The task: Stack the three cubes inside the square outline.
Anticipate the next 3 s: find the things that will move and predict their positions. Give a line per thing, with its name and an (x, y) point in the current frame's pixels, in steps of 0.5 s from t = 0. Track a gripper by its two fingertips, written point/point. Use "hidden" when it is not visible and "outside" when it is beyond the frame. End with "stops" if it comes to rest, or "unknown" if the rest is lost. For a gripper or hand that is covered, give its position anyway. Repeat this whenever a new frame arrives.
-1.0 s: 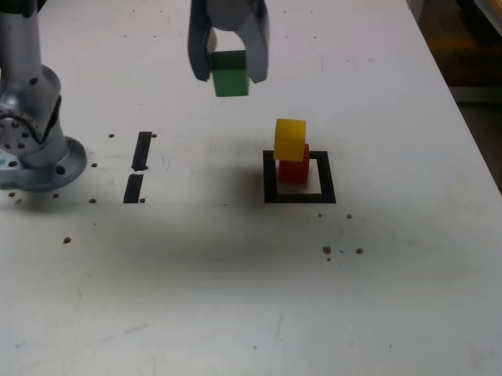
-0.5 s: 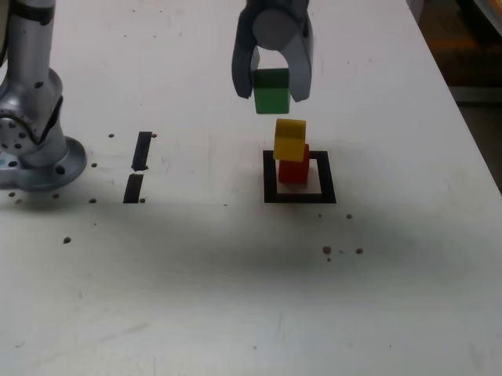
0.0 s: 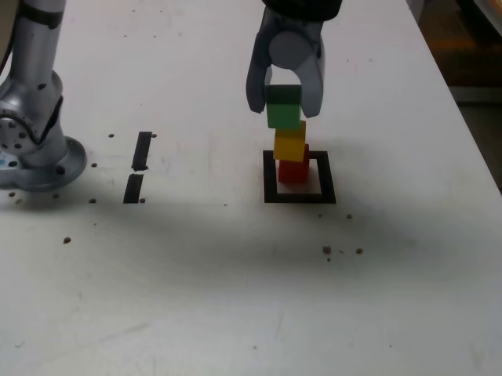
green cube: (284, 107) (291, 111) (295, 113) stops
gripper: (288, 114)/(269, 108) (307, 122)/(277, 114) (333, 131)/(271, 113) (331, 100)/(262, 84) (277, 75)/(205, 62) (219, 105)/(149, 89) (224, 131)/(157, 117)

